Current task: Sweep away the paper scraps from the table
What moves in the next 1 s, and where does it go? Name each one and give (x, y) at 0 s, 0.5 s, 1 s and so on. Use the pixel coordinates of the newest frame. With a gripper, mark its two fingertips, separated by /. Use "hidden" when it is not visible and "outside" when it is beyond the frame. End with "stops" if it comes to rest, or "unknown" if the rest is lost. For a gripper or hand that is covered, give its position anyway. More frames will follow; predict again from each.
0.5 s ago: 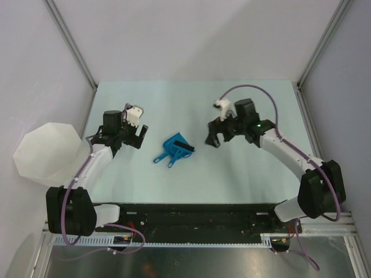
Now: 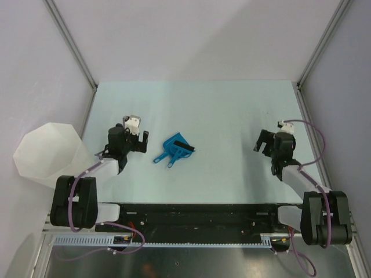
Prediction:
robot's left gripper: (129, 135)/(146, 140) (123, 135)/(141, 138) (115, 137)/(134, 139)
robot's right gripper: (257, 142)/(276, 147) (262, 141)/(281, 145) (254, 137)/(273, 137)

